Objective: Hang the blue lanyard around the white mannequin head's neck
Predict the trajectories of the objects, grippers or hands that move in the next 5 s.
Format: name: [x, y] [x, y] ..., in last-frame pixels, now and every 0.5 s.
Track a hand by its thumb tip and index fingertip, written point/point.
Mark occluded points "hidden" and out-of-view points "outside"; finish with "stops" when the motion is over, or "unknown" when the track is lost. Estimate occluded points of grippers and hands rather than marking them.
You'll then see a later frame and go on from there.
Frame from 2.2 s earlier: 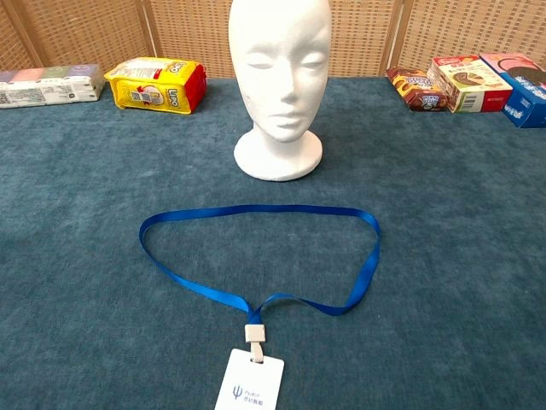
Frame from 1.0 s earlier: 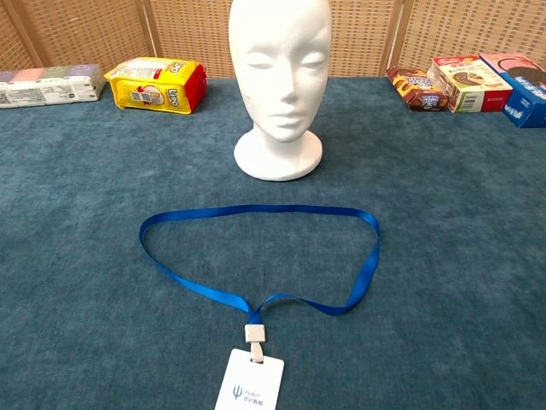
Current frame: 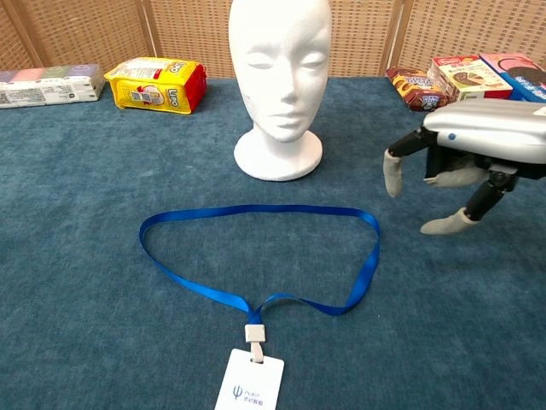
right robot hand: [422, 230]/[394, 195] [389, 231]/[375, 210] [384, 229]/[373, 213] [381, 231]/[370, 220] [383, 240]/[372, 228] [389, 244]/[377, 233] [391, 248]/[378, 237] [385, 251]/[373, 240] [379, 249]/[372, 241] stops

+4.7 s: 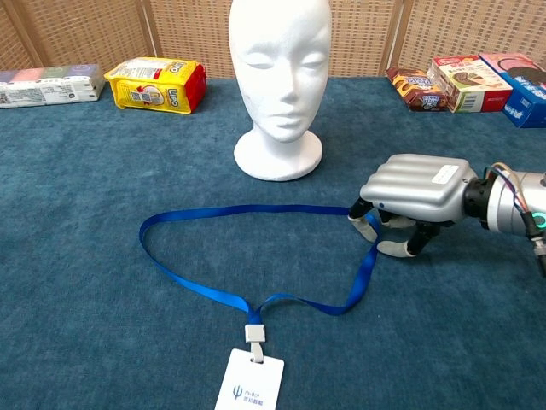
left robot hand: outside outside outside outside outside [56, 230]/[46, 212] [88, 238]/[81, 220] [112, 245]/[106, 227] [126, 254]/[129, 236] [134, 254]/[148, 234] [142, 254]/[155, 235]
right robot hand: [379, 247]/[375, 240] [381, 245]/[377, 241] [383, 238]/[380, 234] [383, 234]/[380, 230] [382, 234]/[378, 229] [380, 234]/[377, 230] [382, 236]/[379, 231] [386, 236]/[382, 231] [388, 234]/[385, 230] [390, 234]/[386, 230] [393, 233]/[390, 229]

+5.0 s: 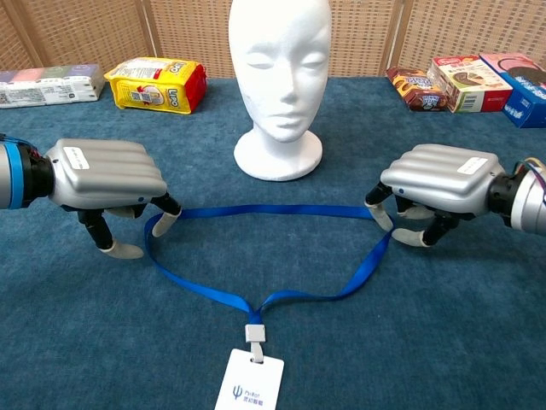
left robot hand: [142, 254]/[155, 235] [141, 261]/[156, 242] [144, 260]/[144, 243] [147, 256]/[145, 242] [146, 252]/[136, 243] [146, 250]/[134, 241] [152, 250]/[145, 239] [162, 247]/[175, 231] [166, 247]/[184, 228] [160, 253]/[175, 230] [150, 245]/[169, 233]

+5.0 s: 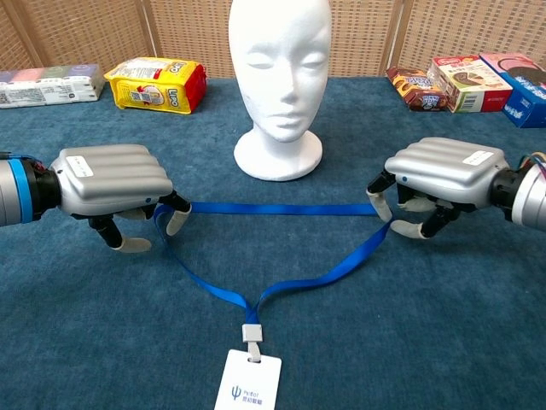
blue lanyard with white badge: [266, 301] [267, 301] [268, 301] [268, 301] [267, 300] [262, 295] [256, 279] [254, 212] [243, 116] [226, 55] [217, 47]
left robot hand: [150, 245]/[169, 233] [155, 248]/[176, 235] [160, 245]/[170, 237] [163, 244]/[167, 240] [162, 240]/[165, 237] [153, 226]/[155, 222] [141, 194]/[142, 190] [125, 139]/[127, 134] [95, 37]/[96, 30] outside outside
right robot hand: [392, 225]/[388, 220] [393, 225]/[391, 220] [394, 225]/[391, 220] [395, 225]/[392, 220] [395, 223]/[393, 219] [393, 215]/[389, 210] [393, 185]/[390, 180] [400, 127]/[397, 121] outside outside outside

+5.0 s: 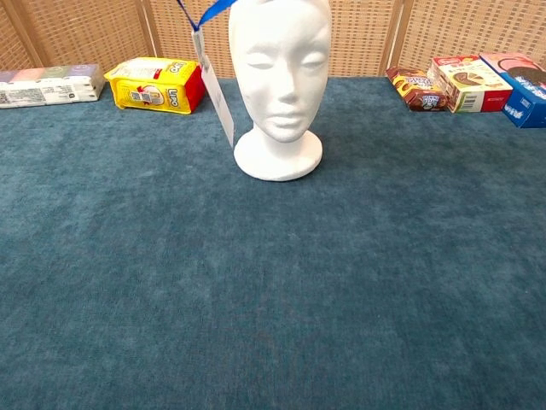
blue lanyard with white badge: [217, 47] [215, 37] [239, 26] [261, 38] [267, 45] [268, 47] [265, 51] [261, 48] [260, 46] [260, 53] [255, 58]

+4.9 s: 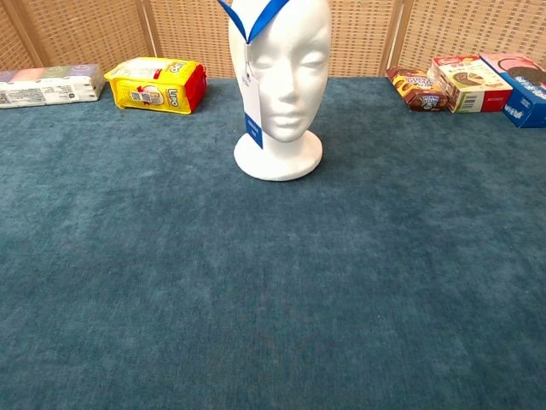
blue lanyard with white badge: [254, 58] [258, 59] [263, 63] [265, 66] [266, 68] [267, 69] [274, 82] [290, 127] [300, 160] stops

